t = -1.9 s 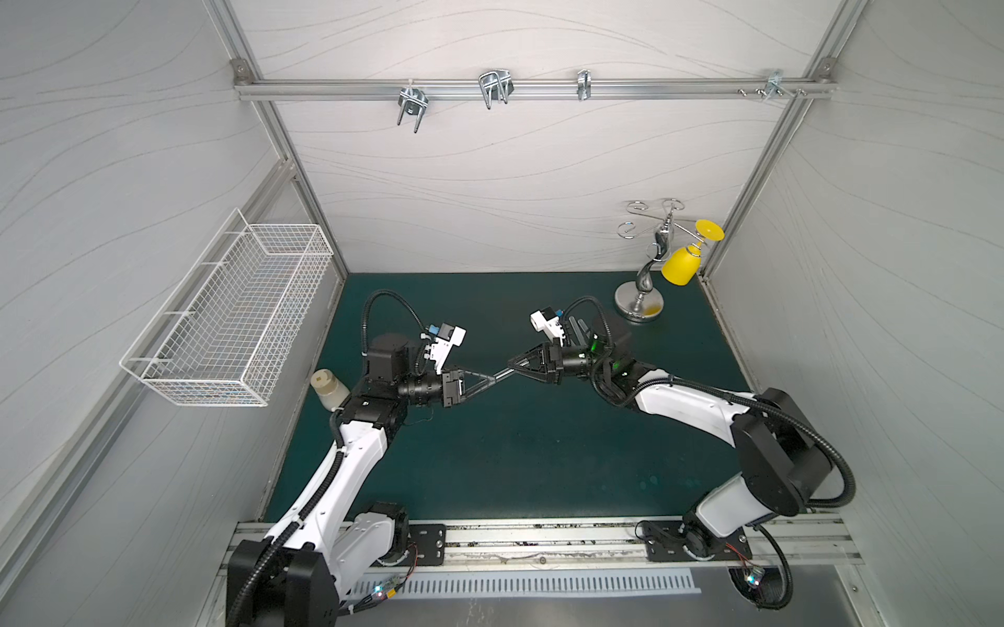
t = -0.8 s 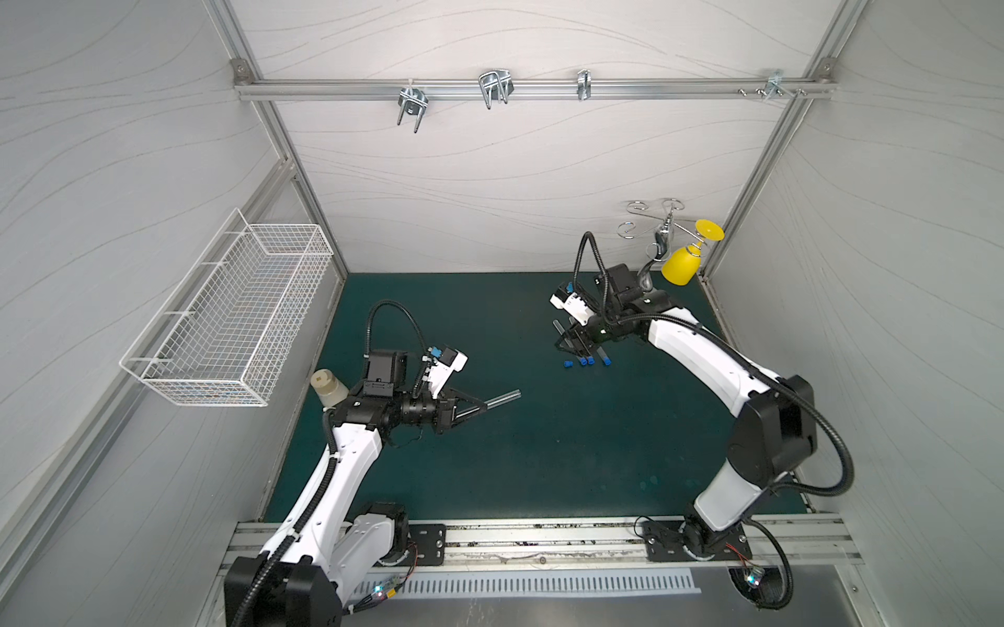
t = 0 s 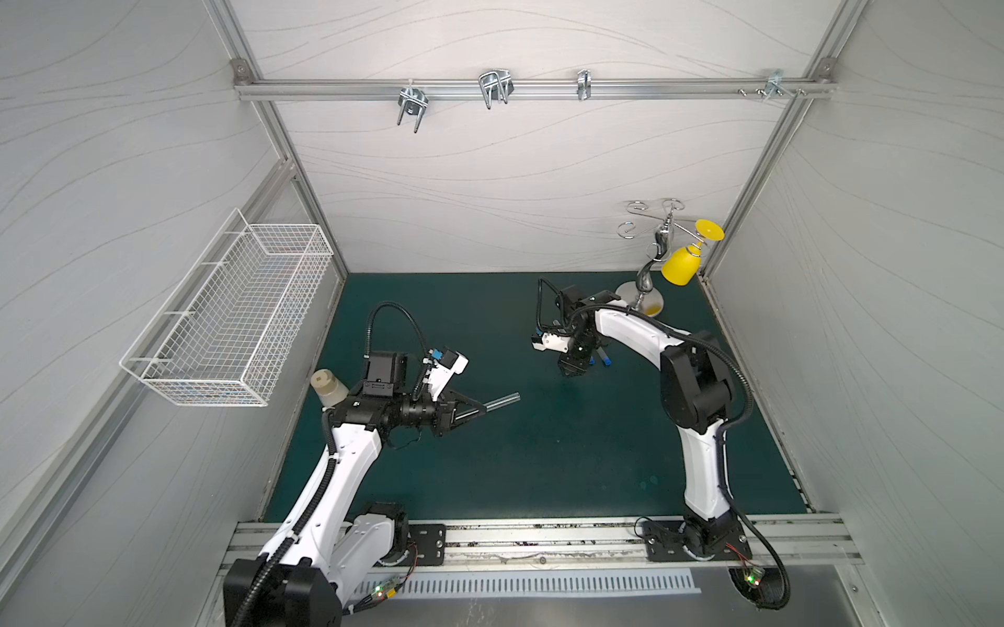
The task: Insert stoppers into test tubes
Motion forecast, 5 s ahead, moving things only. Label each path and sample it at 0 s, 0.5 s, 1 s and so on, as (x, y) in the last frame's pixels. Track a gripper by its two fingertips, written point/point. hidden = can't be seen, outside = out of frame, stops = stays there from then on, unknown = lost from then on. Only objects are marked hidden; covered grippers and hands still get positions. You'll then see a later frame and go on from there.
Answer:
clear test tube: (489, 406) (489, 406) (489, 406) (489, 406) (489, 406) (489, 406) (490, 400) (492, 387) (494, 373) (497, 364) (498, 359)
left gripper: (485, 404)/(486, 411) (485, 404)/(486, 411) (485, 404)/(486, 411) (485, 404)/(486, 411) (485, 404)/(486, 411) (485, 404)/(486, 411) (486, 399)/(488, 405) (488, 385)/(491, 391) (491, 371)/(494, 377) (492, 363)/(495, 369) (494, 359)/(497, 365)
right gripper: (562, 367)/(573, 373) (562, 365)/(573, 369) (563, 364)/(572, 368) (564, 363)/(571, 366) (563, 362)/(570, 365) (562, 361)/(568, 364) (560, 356)/(565, 360) (555, 345)/(559, 351) (550, 334)/(553, 342) (545, 328)/(546, 336) (539, 330)/(540, 338)

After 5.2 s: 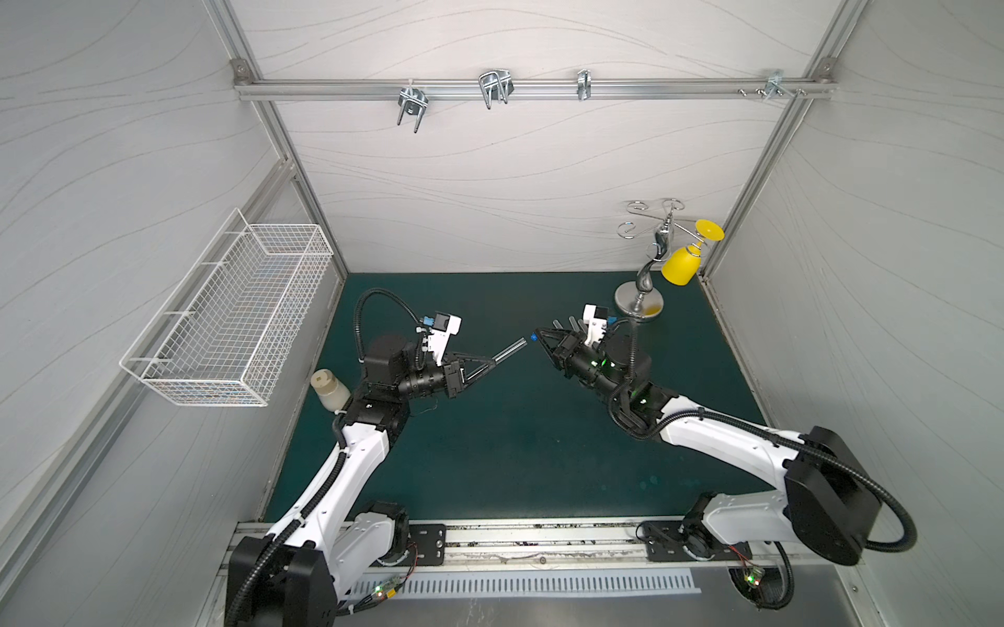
clear test tube: (499, 357) (499, 357) (499, 357) (497, 357) (495, 357) (494, 357) (493, 357) (496, 357) (500, 376) stops
small blue stopper: (533, 337) (529, 337) (528, 337) (524, 339) (521, 339) (519, 339) (519, 339) (522, 337) (530, 362) (532, 369) (534, 371)
left gripper: (494, 357)/(497, 364) (494, 357)/(497, 364) (494, 357)/(497, 364) (492, 357)/(496, 364) (491, 357)/(494, 363) (490, 357)/(493, 362) (489, 357)/(493, 362) (491, 357)/(494, 364) (493, 376)/(496, 382) stops
right gripper: (537, 332)/(537, 340) (533, 332)/(533, 340) (530, 332)/(531, 340) (527, 332)/(527, 340) (525, 332)/(525, 340) (523, 332)/(523, 340) (522, 332)/(524, 340) (541, 339)/(546, 346) (590, 332)/(587, 345) (562, 364)/(562, 382) (547, 368)/(551, 386)

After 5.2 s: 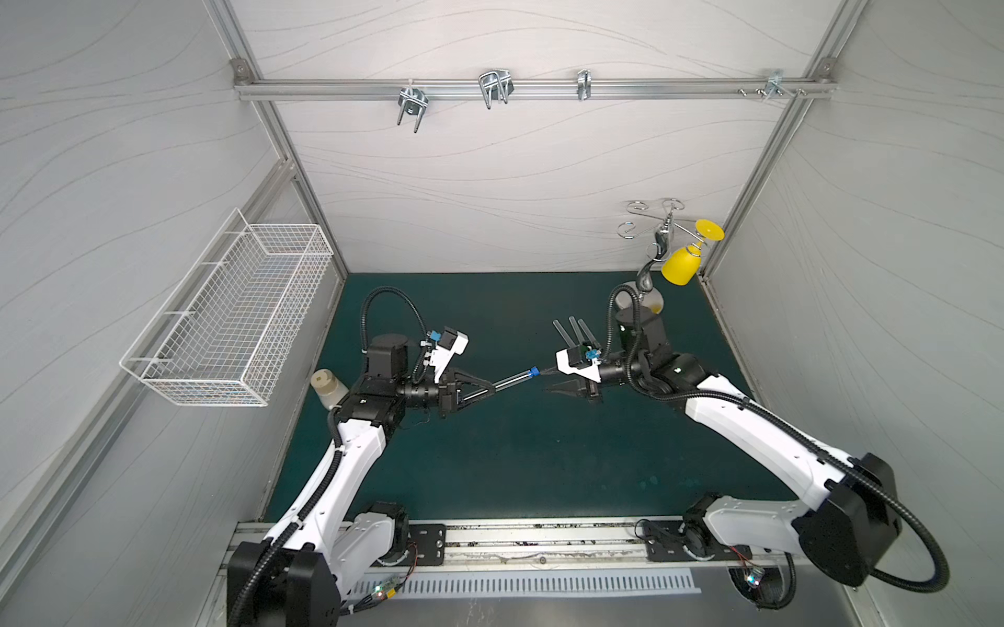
right gripper: (541, 370)/(546, 387) (540, 370)/(544, 386) (538, 370)/(541, 381) (536, 370)/(538, 377) (535, 369)/(536, 375) (533, 370)/(535, 376) (532, 370)/(533, 376) (531, 373)/(536, 382) (531, 376)/(540, 389) (521, 379)/(531, 392) (511, 382)/(515, 391)

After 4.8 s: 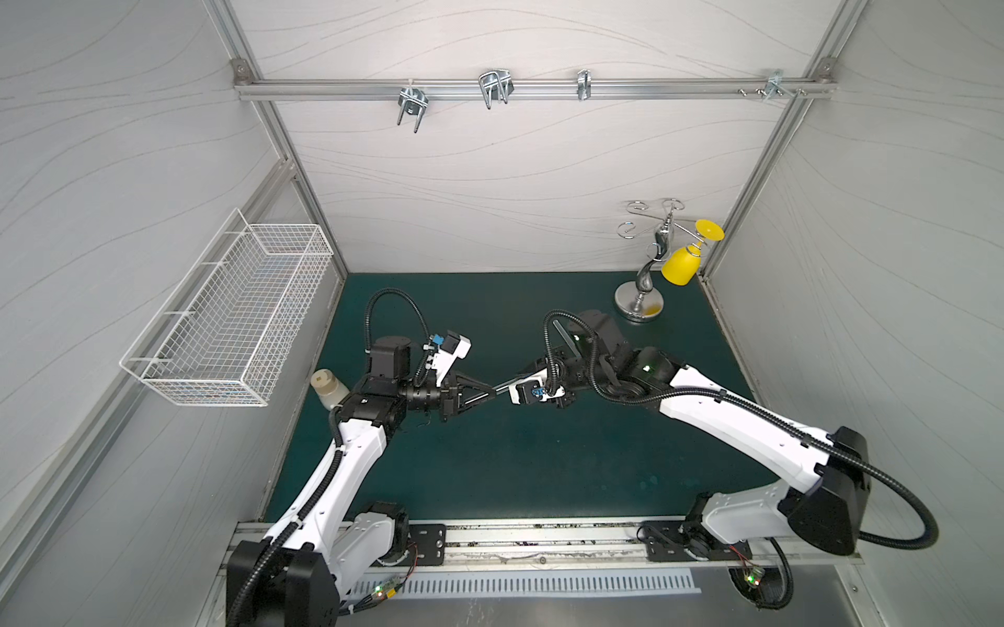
clear test tube: (500, 387) (503, 389) (505, 390) (526, 370) stops
left gripper: (494, 387)/(496, 393) (486, 380)/(492, 394) (477, 374)/(488, 395) (466, 367)/(463, 386) (462, 364)/(453, 383) (460, 361)/(451, 380) (456, 360)/(449, 377) (455, 365)/(450, 381) (453, 370)/(450, 386) (449, 367)/(447, 384) (444, 364)/(443, 382)
right gripper: (508, 381)/(513, 390) (514, 383)/(518, 391) (520, 385)/(522, 392) (544, 376)/(541, 381) (552, 384)/(547, 389) (548, 383)/(543, 388) (560, 385)/(552, 391) (602, 372)/(596, 384) (643, 359)/(640, 378) stops

